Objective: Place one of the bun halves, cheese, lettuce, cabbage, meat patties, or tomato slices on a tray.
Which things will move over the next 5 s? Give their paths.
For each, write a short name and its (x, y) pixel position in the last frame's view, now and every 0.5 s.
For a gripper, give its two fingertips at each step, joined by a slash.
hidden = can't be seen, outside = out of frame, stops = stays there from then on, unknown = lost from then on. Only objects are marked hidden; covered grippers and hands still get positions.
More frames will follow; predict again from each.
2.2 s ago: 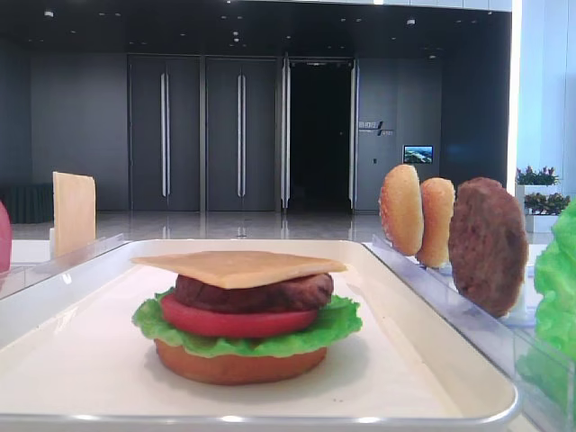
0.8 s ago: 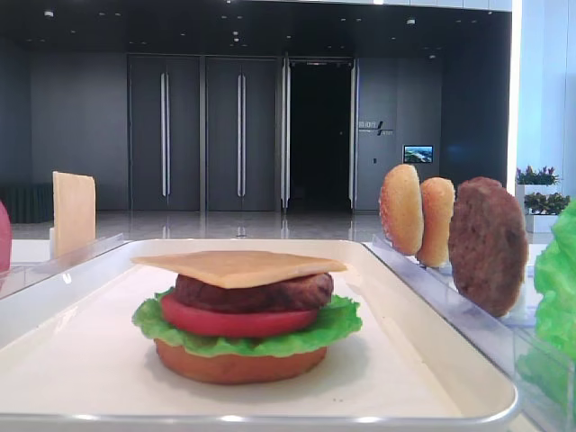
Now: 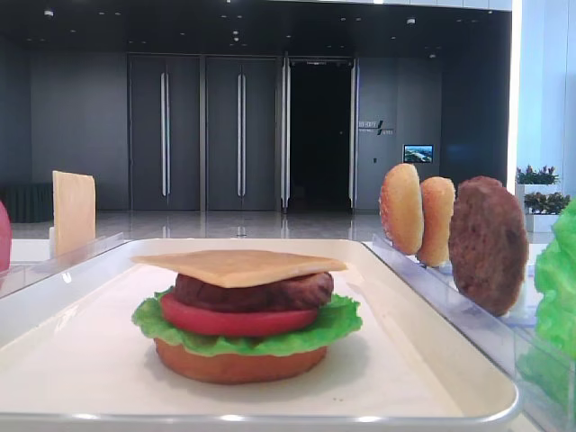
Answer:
robot's right gripper: outside (542, 0)/outside outside (409, 59)/(447, 66) (393, 140)/(437, 145) (387, 153)/(430, 158) (386, 168)/(429, 172) (379, 166)/(422, 173) (379, 166)/(421, 173) (374, 180)/(417, 188) (372, 198)/(411, 205)

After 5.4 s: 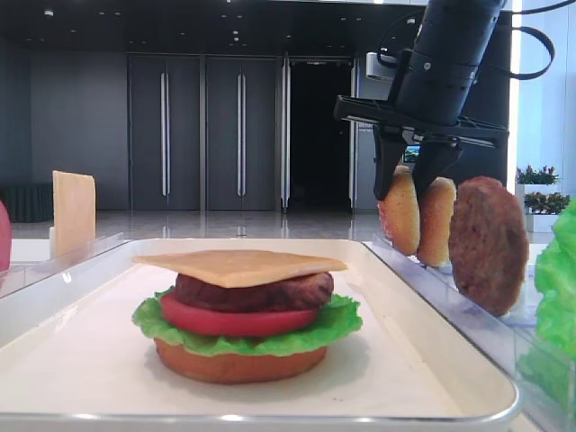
sesame top bun half: (400, 210) (397, 165) (398, 100) (464, 71) (449, 32) (296, 7) (167, 10) (176, 16) (196, 35) (191, 77) (218, 156)
robot's right gripper: (381, 200)/(406, 204) (379, 158)/(404, 162) (374, 78)/(402, 84) (430, 47)/(464, 54) outside outside outside outside outside/(224, 8) (181, 16)/(210, 71) (213, 98)/(239, 143)

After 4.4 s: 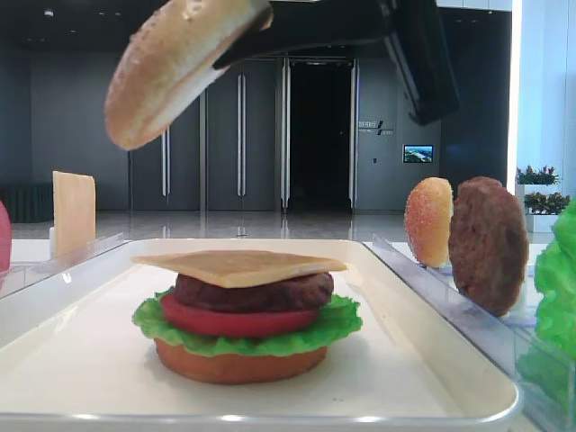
sesame top bun half: (187, 67) (217, 153) (227, 175) (233, 189) (234, 192) (244, 199) (250, 204) (267, 237) stops
robot's right gripper: (180, 2)/(209, 58) (209, 96)/(235, 141) (220, 125)/(246, 168) (225, 134)/(251, 174) (228, 137)/(254, 177) (234, 144)/(269, 194) (244, 128)/(292, 189) (274, 113)/(325, 167) (302, 7)/(351, 64) (506, 39)/(558, 69) outside

